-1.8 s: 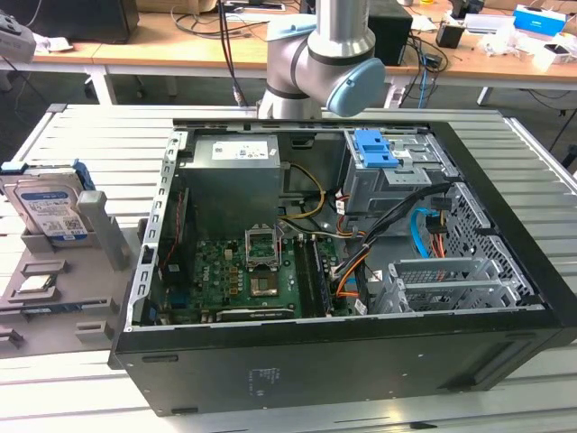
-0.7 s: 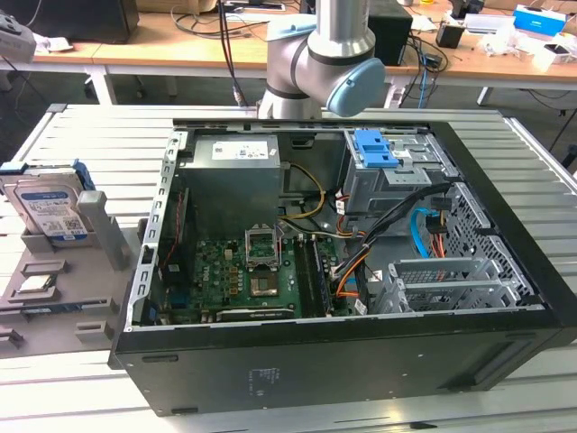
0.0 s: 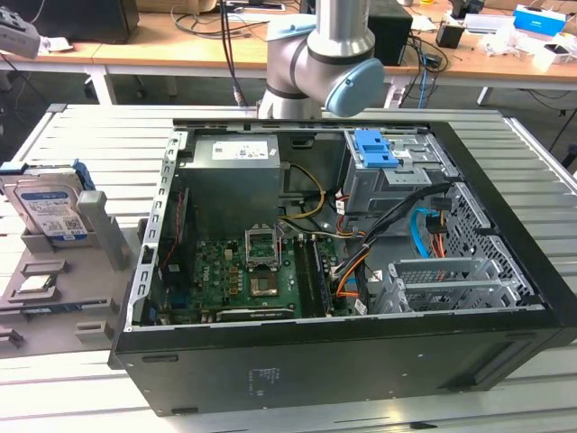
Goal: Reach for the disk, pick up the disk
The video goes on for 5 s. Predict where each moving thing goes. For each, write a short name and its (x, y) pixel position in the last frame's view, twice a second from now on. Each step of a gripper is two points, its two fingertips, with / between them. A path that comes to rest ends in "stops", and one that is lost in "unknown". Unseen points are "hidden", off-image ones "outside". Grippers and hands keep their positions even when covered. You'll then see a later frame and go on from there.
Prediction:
black robot gripper: outside outside (0, 169)/(14, 143) (1, 169)/(15, 143) (1, 171)/(16, 144) (2, 172)/(17, 146) (3, 174)/(19, 148) (4, 176)/(20, 150) (5, 178)/(22, 152) (6, 180)/(23, 153) (10, 185)/(27, 159)

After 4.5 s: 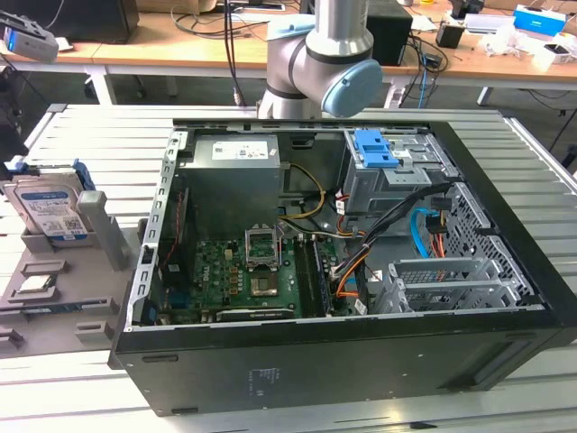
black robot gripper: (6, 180)/(23, 153) (10, 185)/(27, 159) (12, 188)/(29, 163) (13, 190)/(31, 166) (15, 193)/(33, 170) (16, 194)/(34, 171) (17, 196)/(35, 172) (18, 197)/(37, 173) (19, 200)/(38, 174) (21, 202)/(40, 176) (23, 204)/(43, 177)

